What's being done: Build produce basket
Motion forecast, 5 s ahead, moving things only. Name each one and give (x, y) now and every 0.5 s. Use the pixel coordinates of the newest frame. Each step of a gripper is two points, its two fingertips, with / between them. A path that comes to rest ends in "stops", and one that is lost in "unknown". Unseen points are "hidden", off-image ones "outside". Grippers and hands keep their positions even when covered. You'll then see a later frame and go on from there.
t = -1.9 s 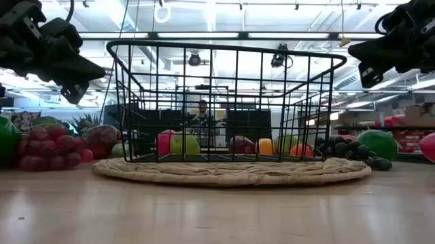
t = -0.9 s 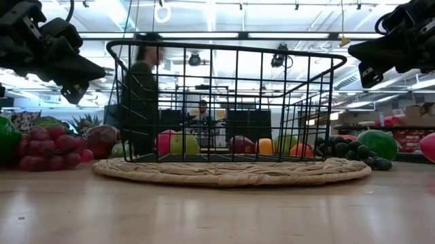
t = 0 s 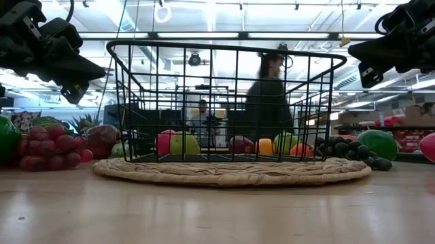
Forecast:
black grape bunch: (353, 153) (353, 153) (353, 153) (353, 153) (353, 153) (351, 153) (348, 152) (345, 145) (326, 117) (301, 96) (277, 76)
green lime: (377, 146) (377, 146) (377, 146) (377, 146) (377, 146) (370, 146) (359, 146) stops
robot's left gripper: (105, 76)/(104, 74) (105, 76)/(104, 74) (116, 55)/(115, 53) (121, 60)/(121, 58) (124, 48)/(123, 42) (130, 68)/(129, 61) (130, 65)/(130, 56) stops
robot's right gripper: (349, 51)/(348, 52) (349, 51)/(348, 52) (347, 49)/(346, 50) (340, 51)/(340, 51) (350, 98)/(346, 104) (351, 142)/(349, 147) (345, 158)/(344, 161) (343, 146)/(342, 148) (332, 98)/(331, 100) (293, 14)/(292, 18) (275, 55)/(274, 58)

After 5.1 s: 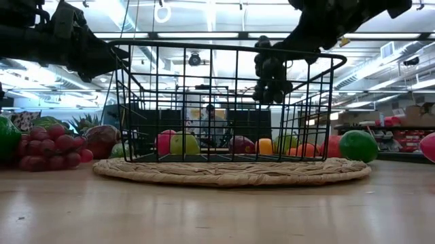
black grape bunch: (272, 72) (252, 143) stops
red grape bunch: (53, 149) (53, 149) (53, 149) (53, 150) (52, 150) (52, 150) (87, 69) (169, 20) (191, 142) stops
green lime: (1, 141) (1, 141) (1, 141) (2, 141) (2, 141) (2, 141) (5, 140) (30, 144) (45, 144) (30, 144) (35, 143)
robot's left gripper: (130, 65)/(130, 57) (130, 62)/(129, 53) (122, 69)/(120, 62) (91, 108)/(71, 103) (81, 136)/(61, 136) (66, 148)/(60, 149) (116, 55)/(115, 55) (183, 9)/(183, 9) (189, 18)/(189, 10) outside (68, 38)/(2, 19)
robot's right gripper: (272, 56)/(271, 60) (252, 41)/(256, 55) (245, 12)/(247, 30) (255, 18)/(253, 34) (264, 16)/(258, 32) (264, 18)/(259, 32) (266, 9)/(261, 24) outside/(281, 3) outside/(285, 16) (297, 23)/(282, 43) (301, 17)/(280, 43)

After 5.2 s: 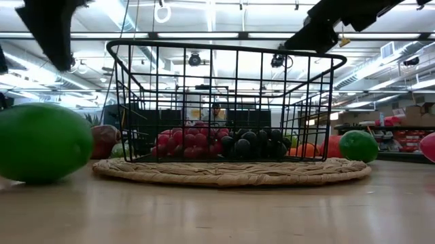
black grape bunch: (256, 144) (256, 144) (256, 144) (256, 144) (256, 144) (267, 144) (274, 144) (274, 144) (268, 144) (258, 144) (256, 144)
red grape bunch: (191, 142) (191, 142) (191, 142) (191, 142) (191, 142) (202, 142) (210, 142) (210, 142) (205, 142) (198, 142) (196, 143)
green lime: (41, 143) (38, 144) (32, 143) (27, 141) (50, 88) (109, 23) (157, 32) (190, 84) (197, 83) (201, 84) (202, 93)
black wire basket: (226, 102) (226, 102) (226, 102) (226, 102) (227, 102) (242, 103) (252, 104) (252, 104) (241, 104) (223, 104) (222, 104)
robot's left gripper: (68, 77)/(8, 81) (55, 108)/outside (60, 139)/outside (55, 128)/outside (63, 88)/(11, 81) (132, 3)/outside (188, 15)/(189, 8) (187, 80)/(190, 80) (193, 80)/(198, 77) (198, 79)/(195, 83) (204, 78)/(206, 83)
robot's right gripper: (310, 18)/(287, 47) (317, 15)/(291, 46) (320, 22)/(294, 51) (320, 25)/(296, 54) (322, 28)/(297, 56) (316, 31)/(295, 57) (318, 43)/(305, 61) (348, 70)/(345, 78) (336, 116)/(335, 115) (314, 105)/(309, 112) (314, 105)/(309, 112)

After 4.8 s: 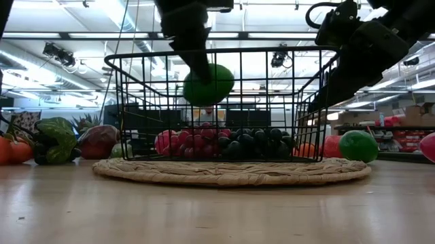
green lime: (208, 85) (193, 106) (170, 126) (164, 129) (164, 129) (164, 129) (164, 130) (162, 130) stops
red-orange mango: (432, 147) (432, 147) (432, 147) (432, 147) (432, 147) (432, 147) (431, 147) (425, 147) (417, 145) (328, 23) (277, 25)
robot's left gripper: (205, 78)/(208, 82) (205, 80)/(199, 83) (201, 79)/(202, 84) (194, 80)/(196, 86) (193, 31)/(198, 22) (208, 8)/outside (216, 11)/outside outside outside (212, 10)/outside (209, 16)/outside
robot's right gripper: (314, 104)/(309, 112) (316, 105)/(310, 112) (320, 106)/(313, 114) (335, 105)/(328, 113) (374, 116)/(380, 120) outside outside outside (418, 138)/(417, 142) (317, 6)/(321, 20) (268, 11)/(274, 25)

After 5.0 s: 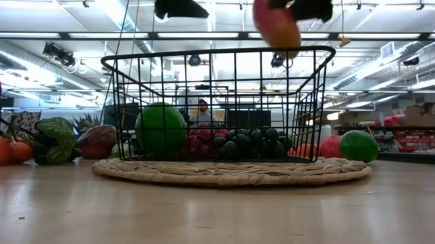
red-orange mango: (277, 25) (232, 106) (220, 127) (220, 127) (220, 127) (220, 127) (220, 127) (220, 127) (220, 127) (220, 127) (216, 125)
green lime: (358, 146) (358, 146) (358, 146) (358, 146) (359, 146) (361, 147) (363, 147) (355, 144) (321, 99) (277, 60) (266, 100)
robot's right gripper: (268, 11)/(274, 25) (246, 36)/(258, 51) (253, 24)/(266, 42) (299, 63)/(317, 67) (335, 121)/(359, 119) (343, 145)/(370, 146) (343, 146)/(369, 148) (334, 141)/(358, 147) (301, 93)/(321, 100) (258, 41)/(274, 57) (243, 66)/(259, 81)

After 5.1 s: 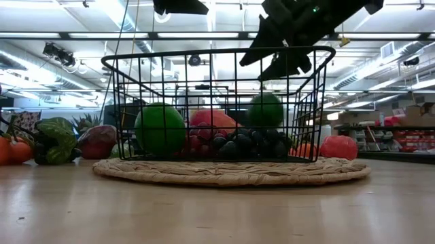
green lime: (265, 112) (279, 111) stops
red ribbed tomato: (338, 148) (338, 148) (338, 148) (338, 148) (364, 148) (393, 148) stops
robot's left gripper: (209, 12)/outside (208, 12)/outside (209, 11)/outside (208, 13)/outside (214, 33)/(225, 19) (215, 35)/(226, 21) (215, 34)/(226, 20) stops
robot's right gripper: (242, 64)/(259, 80) (272, 64)/(292, 68) (290, 106)/(309, 103) (293, 135)/(312, 136) (291, 147)/(308, 147) (291, 150)/(308, 149) (289, 126)/(306, 129) (272, 52)/(284, 65) (257, 30)/(265, 54) (248, 32)/(255, 57) (247, 33)/(254, 60)

